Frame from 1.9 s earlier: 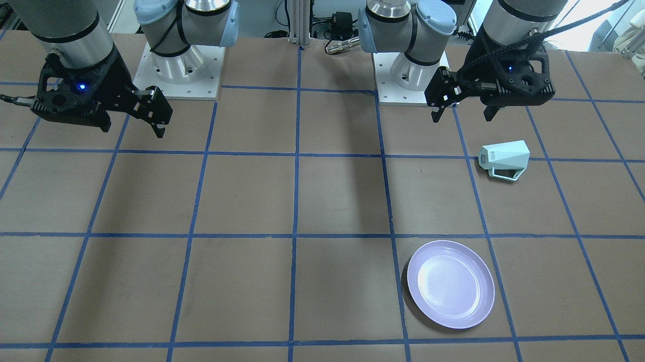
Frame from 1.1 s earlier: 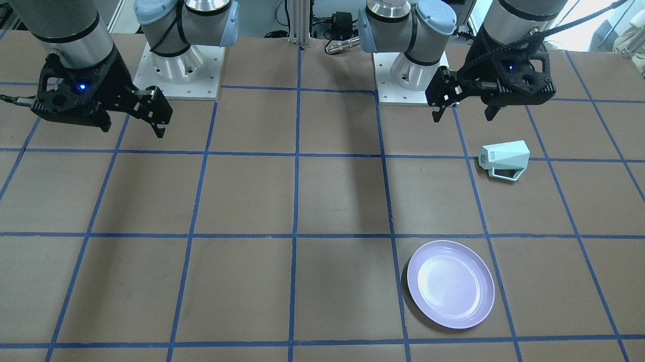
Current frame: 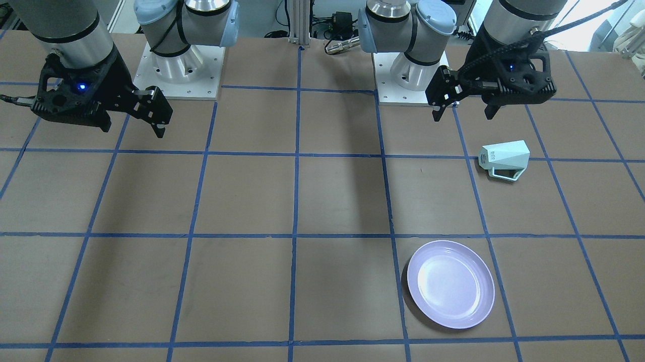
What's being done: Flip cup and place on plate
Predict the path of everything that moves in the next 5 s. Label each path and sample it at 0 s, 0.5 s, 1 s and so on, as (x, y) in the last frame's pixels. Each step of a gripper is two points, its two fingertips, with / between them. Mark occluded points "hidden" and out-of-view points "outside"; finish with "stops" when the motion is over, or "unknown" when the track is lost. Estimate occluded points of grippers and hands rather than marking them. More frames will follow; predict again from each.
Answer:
robot's left gripper: (484, 118)/(437, 120) (486, 117)/(438, 119) (487, 117)/(439, 119) (513, 122)/(467, 124) (570, 120)/(530, 117) (589, 117)/(560, 110) (582, 130)/(562, 120) (564, 144)/(552, 134) (541, 151)/(532, 141) (532, 155)/(524, 146) (521, 155)/(514, 147)

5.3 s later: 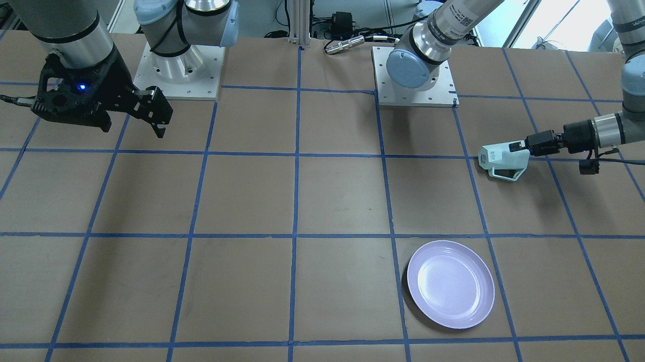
mint green faceted cup: (505, 158) (506, 155) (524, 150) (545, 150) (557, 161) (541, 191) (510, 228) (490, 246) (471, 265) (464, 270) (462, 271)
robot's left gripper: (516, 153)/(511, 147) (511, 149)/(509, 148) (527, 147)/(527, 147) (545, 148)/(545, 148) (563, 155)/(562, 155) (532, 191)/(530, 191) (492, 224)/(490, 224) (474, 244)/(472, 244) (460, 259)/(458, 259) (451, 268)/(449, 268) (459, 267)/(439, 268)

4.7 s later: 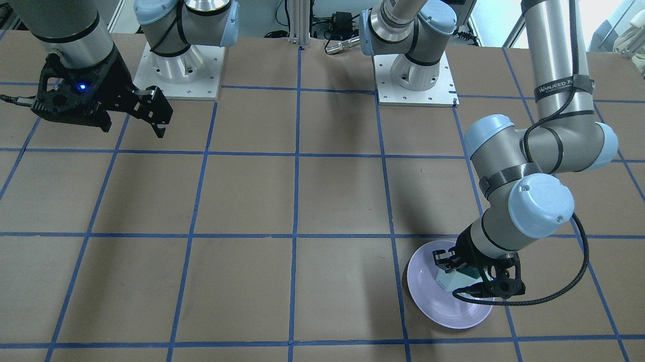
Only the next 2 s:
robot's left gripper: (450, 268)/(447, 269) (466, 264)/(438, 266) (487, 233)/(444, 235) (501, 177)/(454, 179) (480, 146)/(432, 145)

